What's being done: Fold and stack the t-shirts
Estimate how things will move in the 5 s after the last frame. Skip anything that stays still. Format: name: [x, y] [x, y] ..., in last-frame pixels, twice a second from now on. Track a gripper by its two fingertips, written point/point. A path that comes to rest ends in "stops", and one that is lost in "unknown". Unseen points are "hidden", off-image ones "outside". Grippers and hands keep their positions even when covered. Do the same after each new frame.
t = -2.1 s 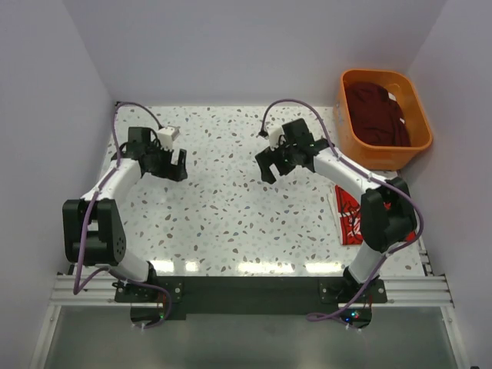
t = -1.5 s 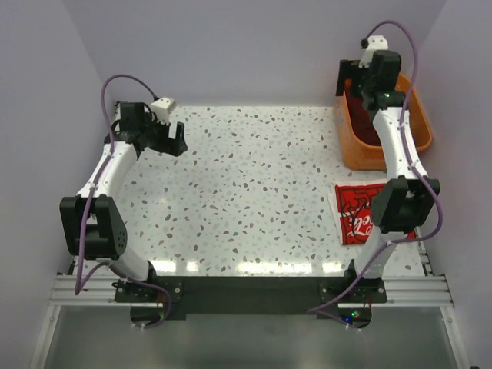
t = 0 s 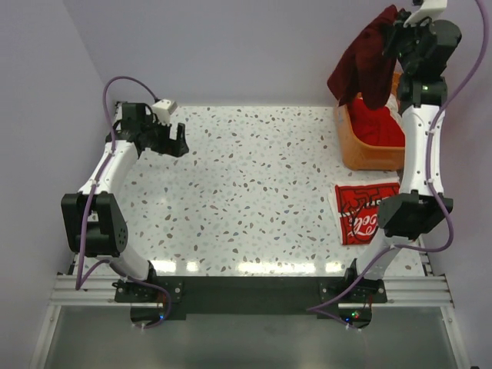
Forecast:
dark maroon t-shirt: [367, 60] [261, 137] [208, 183] [205, 185] [205, 185] [205, 185] [205, 185] [205, 185] [213, 179] [221, 157] [220, 120]
robot's left gripper: [167, 143]/[188, 149] [150, 130]/[170, 130] [164, 155]/[180, 168] [162, 201]/[171, 215] [154, 200]/[164, 215] [152, 200]/[160, 215] [152, 197]/[160, 212] [152, 198]/[160, 214] [152, 206]/[152, 207] [145, 137]/[145, 137] [124, 86]/[124, 86]
robot's right gripper: [386, 25]/[387, 25] [273, 66]/[282, 60] [277, 142]/[293, 134] [262, 181]/[272, 170] [248, 181]/[252, 171] [255, 177]/[257, 170] [270, 184]/[273, 177] [269, 188]/[271, 184] [275, 180]/[275, 180] [285, 109]/[285, 109] [309, 48]/[309, 48]

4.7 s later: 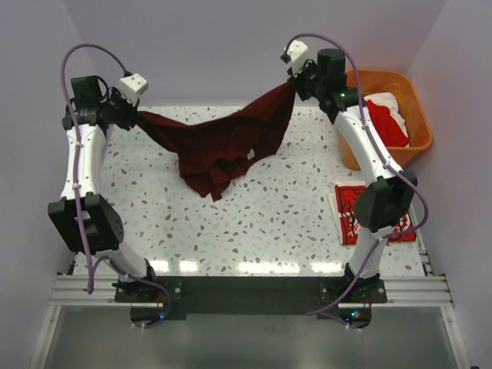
dark maroon t-shirt: [223, 140] [218, 106] [219, 84] [223, 117] [224, 37] [233, 94] [230, 132] [228, 158] [228, 162] stops
robot's left gripper: [138, 115]/[138, 115] [115, 71]/[115, 71] [85, 42]/[85, 42] [128, 50]/[128, 50] outside [148, 99]/[148, 99] [163, 156]/[163, 156] [161, 193]/[164, 203] [217, 188]/[217, 199] [201, 177]/[206, 186] [194, 180]/[200, 189]
robot's right gripper: [294, 81]/[294, 81] [318, 32]/[318, 32] outside outside outside [313, 74]/[313, 74] [306, 141]/[306, 141] [297, 217]/[295, 202] [292, 192]/[293, 187] [271, 229]/[271, 218] [261, 235]/[262, 224]

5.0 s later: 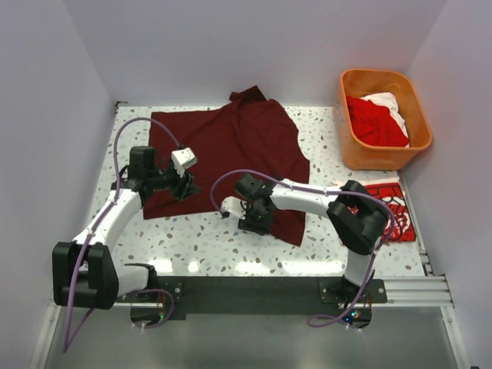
dark maroon t-shirt: [228, 163] [229, 160] [230, 158] [230, 158] [230, 158] [230, 158] [230, 160] [230, 162] [228, 171] [223, 184] [223, 184]
robot's left gripper: [193, 180]/[200, 189] [194, 182]/[200, 190] [195, 184]/[201, 193] [194, 185]/[201, 194] [194, 183]/[201, 191] [194, 183]/[200, 192] [192, 184]/[198, 193] [182, 188]/[189, 195] [170, 197]/[175, 201] [154, 216]/[158, 219] [158, 189]/[164, 193]
robot's right gripper: [261, 234]/[262, 224] [276, 204]/[276, 204] [293, 187]/[299, 183] [282, 203]/[285, 195] [284, 208]/[286, 198] [281, 195]/[282, 193] [278, 211]/[278, 211] [278, 203]/[279, 197] [295, 199]/[296, 197] [297, 224]/[298, 223] [295, 187]/[296, 186]

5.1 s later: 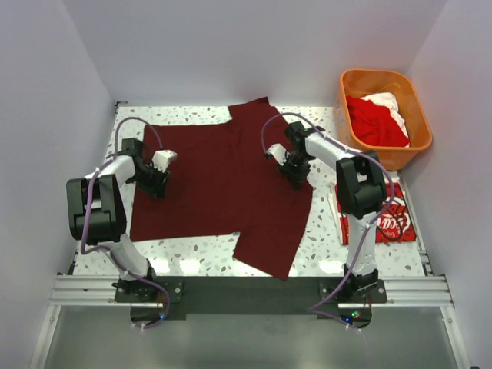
dark maroon t-shirt: [223, 184] [231, 195] stops
robot's left gripper: [158, 194]/[164, 197] [160, 204]/[166, 208] [160, 132]/[171, 139] [157, 120]/[168, 124] [154, 125]/[166, 129] [151, 121]/[160, 127] [153, 124]/[160, 132] [158, 130]/[160, 134] [160, 134]/[160, 134] [159, 127]/[159, 127] [151, 129]/[151, 129]
robot's right gripper: [297, 189]/[298, 187] [306, 204]/[307, 202] [295, 132]/[304, 127] [286, 122]/[295, 120] [280, 118]/[287, 116] [280, 117]/[280, 117] [281, 117]/[281, 117] [281, 116]/[281, 116] [281, 113]/[281, 113] [283, 102]/[283, 102] [285, 105]/[285, 105]

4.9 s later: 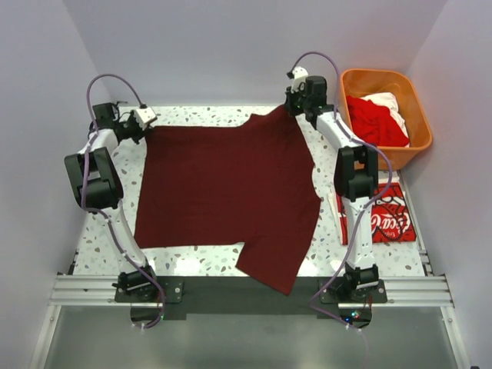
dark maroon t-shirt: [231, 192] [231, 194] [231, 198] [231, 205] stops
robot's left gripper: [153, 129]/[153, 129] [150, 136]/[150, 136] [146, 141]/[146, 141] [147, 153]/[147, 153] [148, 163]/[148, 163] [148, 168]/[148, 168] [149, 174]/[149, 174] [158, 170]/[158, 178] [242, 149]/[244, 157] [252, 149]/[257, 153] [258, 150]/[262, 154]
robot's right gripper: [285, 105]/[285, 105] [289, 107]/[289, 107] [292, 121]/[292, 121] [293, 138]/[293, 138] [291, 157]/[291, 157] [293, 163]/[293, 163] [293, 164]/[293, 164] [294, 184]/[298, 177] [303, 164]/[309, 161] [297, 167]/[304, 167] [296, 168]/[302, 168]

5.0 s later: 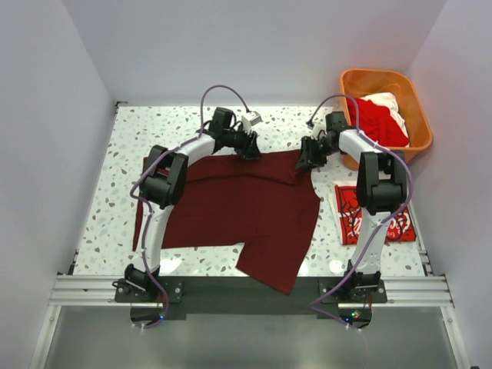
robot's left gripper: [258, 151]/[262, 155] [262, 156]/[263, 157] [265, 157]/[265, 157] [263, 159]/[263, 159] [260, 165]/[260, 165] [258, 159]/[260, 163] [262, 159]/[265, 163] [267, 160]/[267, 161] [265, 159]/[266, 160] [264, 155]/[267, 159] [266, 163]/[266, 164]
robot's right gripper: [296, 168]/[302, 169] [298, 172]/[305, 172] [299, 171]/[304, 171] [301, 170]/[301, 170] [298, 174]/[298, 174] [294, 187]/[294, 187] stops

